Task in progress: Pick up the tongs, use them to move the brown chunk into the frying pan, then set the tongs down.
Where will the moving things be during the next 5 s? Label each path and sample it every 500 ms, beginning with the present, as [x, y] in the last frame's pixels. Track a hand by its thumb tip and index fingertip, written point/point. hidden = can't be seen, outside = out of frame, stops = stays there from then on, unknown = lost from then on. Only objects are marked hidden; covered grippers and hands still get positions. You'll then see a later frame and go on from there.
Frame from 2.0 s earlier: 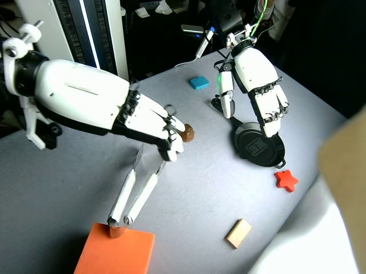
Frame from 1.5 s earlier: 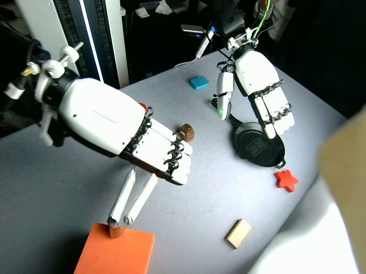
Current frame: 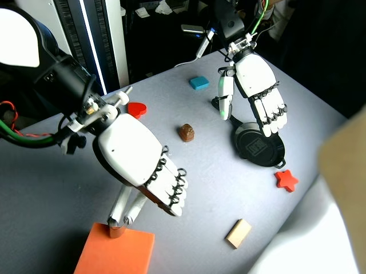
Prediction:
white-handled metal tongs: [134, 195] [134, 195] [134, 195] [134, 195] [134, 195] [134, 195] [134, 195] [132, 194] [129, 192] [132, 180] [128, 175]
left robot hand: [136, 171]/[185, 186] [132, 176]/[180, 190] [129, 180]/[175, 195] [127, 182]/[176, 198] [126, 183]/[176, 201] [126, 184]/[175, 202] [126, 184]/[174, 203] [125, 184]/[153, 199] [122, 183]/[146, 195] [125, 171]/[150, 184] [122, 167]/[146, 181]
right robot hand: [224, 119]/[267, 136] [223, 119]/[266, 136] [222, 119]/[265, 136] [223, 119]/[266, 136] [223, 119]/[267, 136] [224, 119]/[268, 136] [225, 119]/[269, 136] [228, 119]/[271, 135] [234, 118]/[277, 131] [233, 118]/[275, 131] [227, 116]/[269, 131]

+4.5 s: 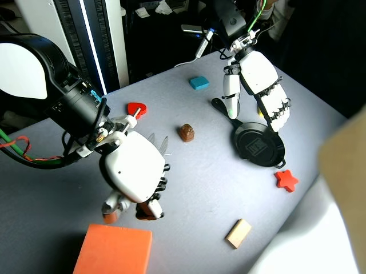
white-handled metal tongs: [132, 180] [128, 175] [138, 168] [144, 159] [148, 150] [151, 146] [149, 144] [149, 145] [149, 145] [149, 145] [151, 150]
left robot hand: [125, 171]/[150, 184] [122, 167]/[146, 181] [132, 159]/[156, 172] [138, 150]/[160, 164] [143, 141]/[165, 155] [146, 136]/[166, 152] [144, 134]/[162, 152] [143, 135]/[161, 153] [144, 135]/[161, 153] [144, 136]/[163, 154] [146, 140]/[166, 159]
right robot hand: [233, 118]/[275, 131] [227, 116]/[269, 131] [230, 118]/[273, 131] [233, 118]/[275, 131] [236, 119]/[277, 131] [240, 119]/[280, 131] [242, 120]/[282, 130] stops

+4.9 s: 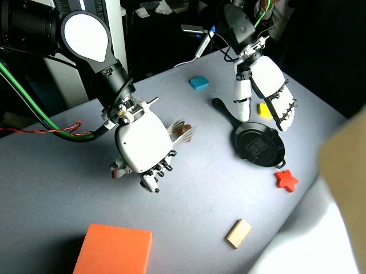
left robot hand: [146, 140]/[166, 159] [146, 140]/[165, 159] [146, 141]/[166, 159] [146, 141]/[165, 158] [146, 141]/[164, 157] [146, 140]/[162, 155] [147, 139]/[162, 154] [148, 138]/[162, 152] stops

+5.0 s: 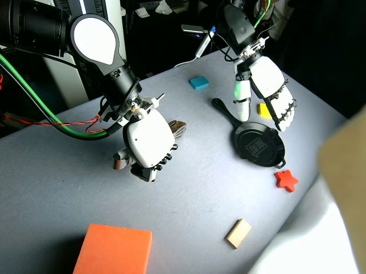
white-handled metal tongs: [149, 146] [149, 147] [150, 147] [150, 148] [152, 146] [157, 140] [160, 136] [162, 132] [164, 130] [194, 147] [222, 155]
brown chunk: [178, 129] [180, 131] [181, 132] [182, 134] [184, 134] [189, 132] [192, 132] [192, 128] [195, 126] [224, 139] [249, 144]
left robot hand: [148, 137]/[162, 151] [148, 138]/[164, 152] [149, 138]/[165, 153] [150, 139]/[166, 154] [153, 136]/[167, 152] [158, 132]/[171, 147] [161, 129]/[173, 144] [162, 125]/[175, 141] [165, 123]/[177, 139] [194, 139]/[208, 156] [221, 146]/[236, 162]
right robot hand: [244, 121]/[283, 131] [244, 121]/[283, 131] [244, 121]/[283, 131] [244, 121]/[283, 131] [245, 121]/[283, 131] [243, 121]/[282, 131] [243, 122]/[282, 131] [245, 122]/[284, 131] [255, 123]/[295, 130] [275, 123]/[315, 127] [285, 122]/[326, 126]

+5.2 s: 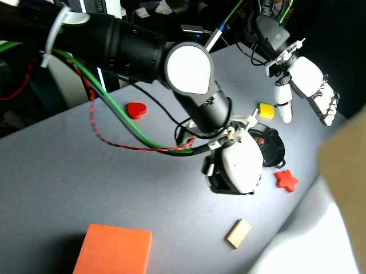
white-handled metal tongs: [233, 155] [237, 155] [236, 156] [234, 155] [233, 154] [225, 156] [188, 162] [172, 166] [165, 166] [163, 167] [164, 169]
left robot hand: [232, 147]/[246, 162] [235, 146]/[250, 161] [233, 148]/[247, 162] [230, 146]/[246, 161] [229, 145]/[247, 161] [221, 146]/[240, 162] [182, 153]/[203, 168] [166, 156]/[186, 169] [161, 157]/[187, 170] [157, 155]/[195, 168] [140, 156]/[178, 165]
right robot hand: [287, 122]/[328, 126] [285, 122]/[325, 126] [284, 122]/[324, 126] [284, 122]/[324, 126] [283, 122]/[324, 127] [277, 124]/[318, 131] [254, 129]/[295, 141] [243, 131]/[284, 146] [243, 131]/[284, 146] [242, 131]/[284, 146] [241, 131]/[279, 148]

